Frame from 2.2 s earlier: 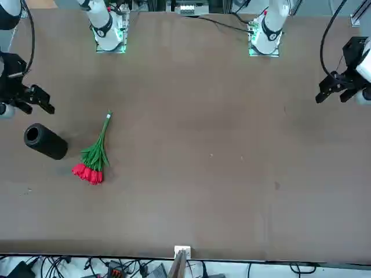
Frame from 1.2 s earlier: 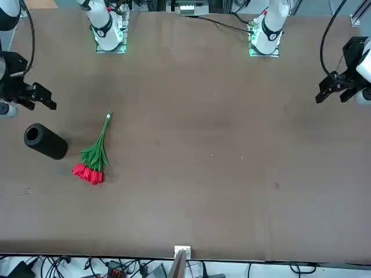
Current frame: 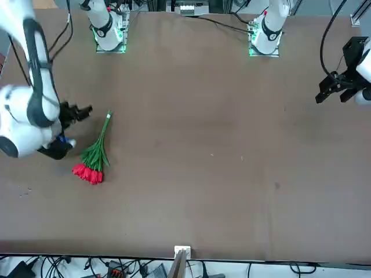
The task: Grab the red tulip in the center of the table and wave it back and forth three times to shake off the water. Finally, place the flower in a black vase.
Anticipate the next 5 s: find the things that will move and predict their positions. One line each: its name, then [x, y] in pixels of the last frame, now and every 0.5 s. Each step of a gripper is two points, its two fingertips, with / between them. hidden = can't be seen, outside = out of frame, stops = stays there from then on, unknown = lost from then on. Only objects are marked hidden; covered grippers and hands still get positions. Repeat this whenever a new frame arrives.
red tulip bouquet: [94, 155] [94, 155] [94, 155] [94, 155] [94, 155] [94, 155] [94, 155] [94, 155] [94, 156] [90, 160] [79, 170]
left gripper: [92, 108]/[88, 116] [98, 126]/[94, 133] [104, 144]/[101, 151] [105, 143]/[102, 150] [107, 142]/[103, 150] [107, 141]/[103, 149] [105, 142]/[103, 148] [104, 142]/[102, 148] [103, 142]/[101, 148] [100, 147]/[98, 152] [92, 154]/[88, 159]

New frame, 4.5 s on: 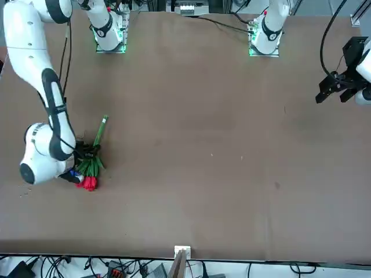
red tulip bouquet: [90, 160] [79, 170] [29, 171] [5, 172] hidden hidden hidden [3, 136] hidden hidden [12, 141]
left gripper: [100, 147]/[98, 152] [92, 154]/[88, 159] [37, 164]/[37, 171] [9, 169]/[12, 177] outside outside outside outside outside outside [31, 130]/[30, 144]

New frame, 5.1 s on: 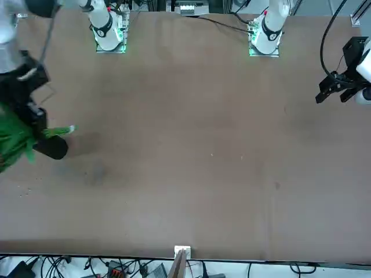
red tulip bouquet: [15, 139] [14, 132] [2, 125] [2, 126] [5, 130] [32, 131] [9, 126] [5, 130] [1, 134] [4, 136] [6, 134]
left gripper: [43, 126]/[42, 140] [39, 123]/[37, 140] outside outside outside [67, 113]/[66, 127] [26, 115]/[26, 128] outside outside outside outside

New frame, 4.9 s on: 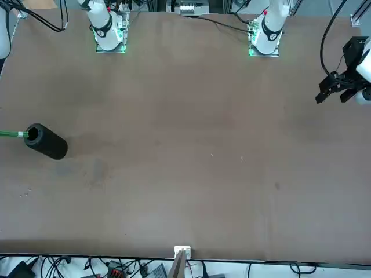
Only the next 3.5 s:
left gripper: outside outside outside [3, 132]/[3, 142] [6, 131]/[7, 141] [11, 124]/[13, 137] [27, 116]/[24, 120] [39, 110]/[32, 108]

